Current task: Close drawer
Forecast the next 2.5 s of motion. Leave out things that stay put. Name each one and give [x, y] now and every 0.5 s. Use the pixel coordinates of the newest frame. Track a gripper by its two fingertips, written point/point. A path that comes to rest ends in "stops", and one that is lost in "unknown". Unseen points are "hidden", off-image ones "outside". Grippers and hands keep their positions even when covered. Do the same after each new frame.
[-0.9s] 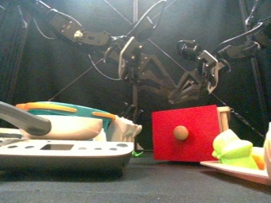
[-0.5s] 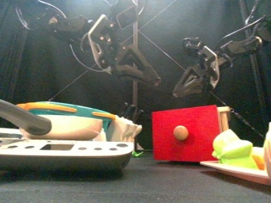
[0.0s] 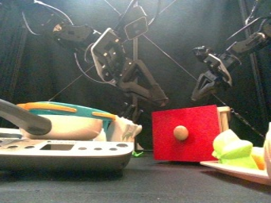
red drawer with wooden knob: [187, 134] [187, 134] [188, 134] [191, 133] [195, 134] [203, 135]
wooden drawer box: [195, 134] [195, 134] [195, 134] [195, 134] [197, 134] [203, 134]
left gripper: [167, 102]/[162, 105] [172, 114]/[168, 117] [180, 118]/[176, 120] [183, 119]/[180, 121] [191, 117]/[189, 119] [200, 116]/[198, 118]
right gripper: [192, 98]/[195, 100] [207, 114]/[210, 116] [209, 116]/[212, 117] stops

